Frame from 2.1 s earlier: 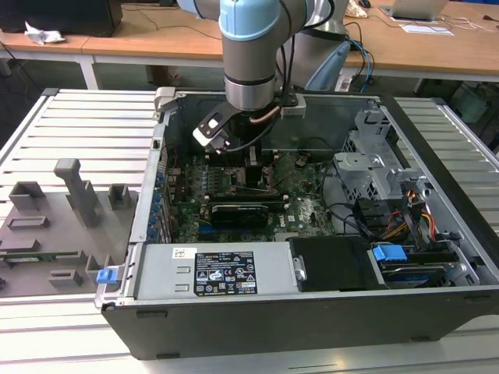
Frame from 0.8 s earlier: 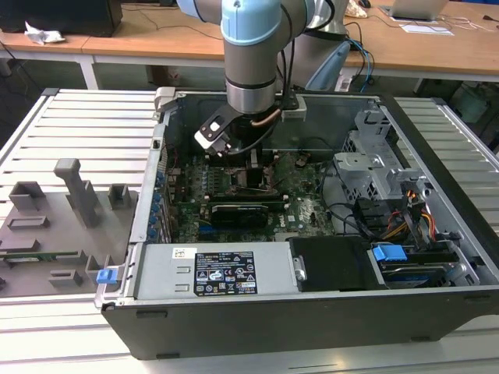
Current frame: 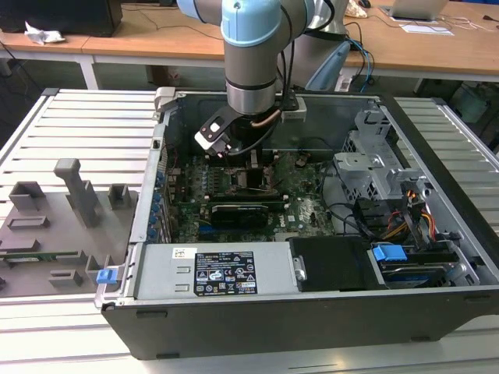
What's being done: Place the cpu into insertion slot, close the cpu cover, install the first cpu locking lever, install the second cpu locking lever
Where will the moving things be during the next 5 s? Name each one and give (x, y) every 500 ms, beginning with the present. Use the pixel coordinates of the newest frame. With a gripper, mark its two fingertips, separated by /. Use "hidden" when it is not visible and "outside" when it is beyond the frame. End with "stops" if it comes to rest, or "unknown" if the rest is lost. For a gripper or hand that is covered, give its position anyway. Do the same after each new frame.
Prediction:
gripper: (253, 192)/(251, 175) (253, 192)/(251, 174) (253, 192)/(251, 173) (253, 192)/(251, 173) (253, 190)/(251, 171) (253, 186)/(252, 170) (253, 181)/(252, 174) (253, 175)/(253, 175) (253, 175)/(253, 174) (253, 172)/(253, 171) (253, 169)/(253, 169)

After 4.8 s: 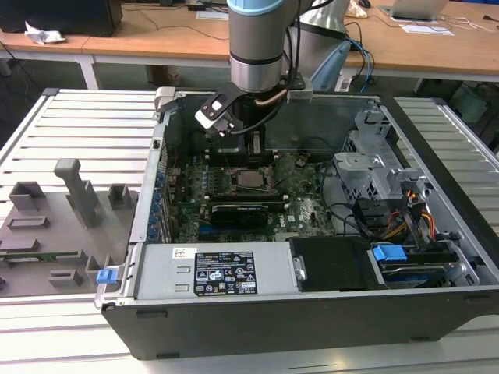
gripper: (253, 170)/(253, 170) (253, 168)/(253, 168) (254, 166)/(254, 166) (254, 165)/(254, 165) (254, 163)/(254, 163) (254, 161)/(254, 161) (254, 159)/(254, 158) (255, 157)/(255, 157) (257, 157)/(257, 157) (261, 157)/(261, 157) (263, 157)/(263, 156)

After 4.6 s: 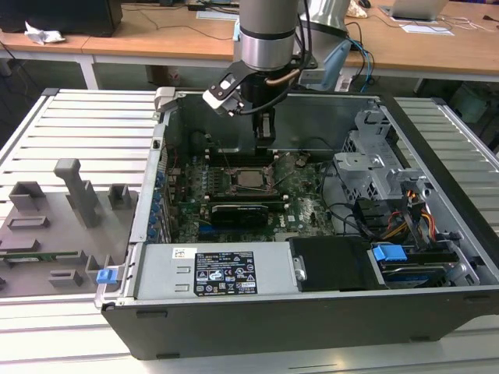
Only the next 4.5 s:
gripper: (261, 157)/(261, 157) (264, 157)/(264, 156) (266, 157)/(266, 156) (269, 157)/(269, 156) (273, 156)/(273, 156) (278, 156)/(278, 156) (283, 156)/(283, 156) (287, 156)/(287, 156) (292, 156)/(292, 156) (296, 156)/(296, 156)

